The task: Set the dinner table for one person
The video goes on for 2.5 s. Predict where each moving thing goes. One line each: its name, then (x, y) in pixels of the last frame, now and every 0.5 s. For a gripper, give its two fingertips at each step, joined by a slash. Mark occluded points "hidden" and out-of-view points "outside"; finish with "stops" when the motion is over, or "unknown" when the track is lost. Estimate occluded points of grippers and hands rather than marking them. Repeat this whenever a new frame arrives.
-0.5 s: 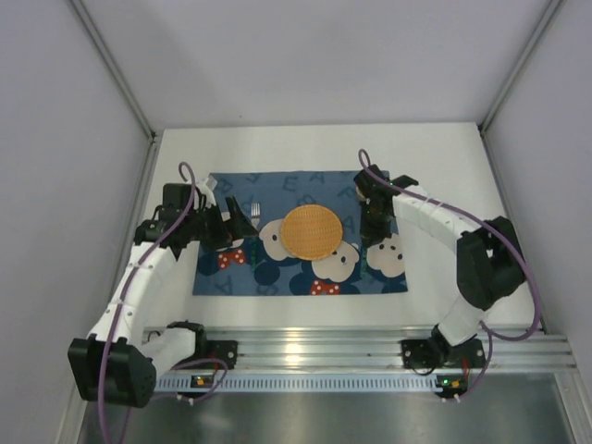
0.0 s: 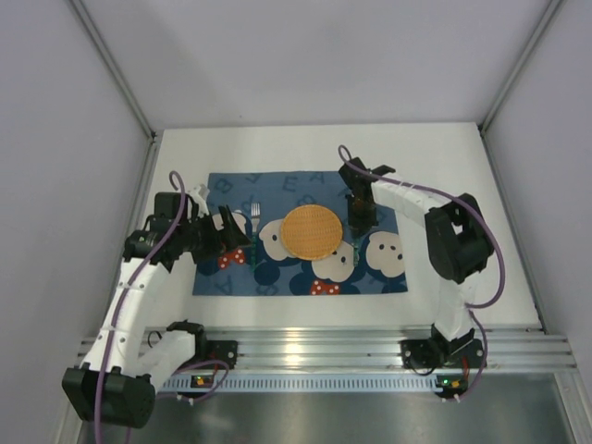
robot's left gripper: (224, 253)/(250, 242) (224, 253)/(250, 242) (195, 190)/(226, 178) (182, 231)/(214, 227) (187, 227)/(216, 222) (195, 217)/(223, 215)
robot's right gripper: (356, 236)/(357, 236) (354, 236)/(369, 235) (337, 216)/(370, 207) (369, 241)/(401, 237) (373, 237)/(407, 235) (365, 232)/(399, 231)

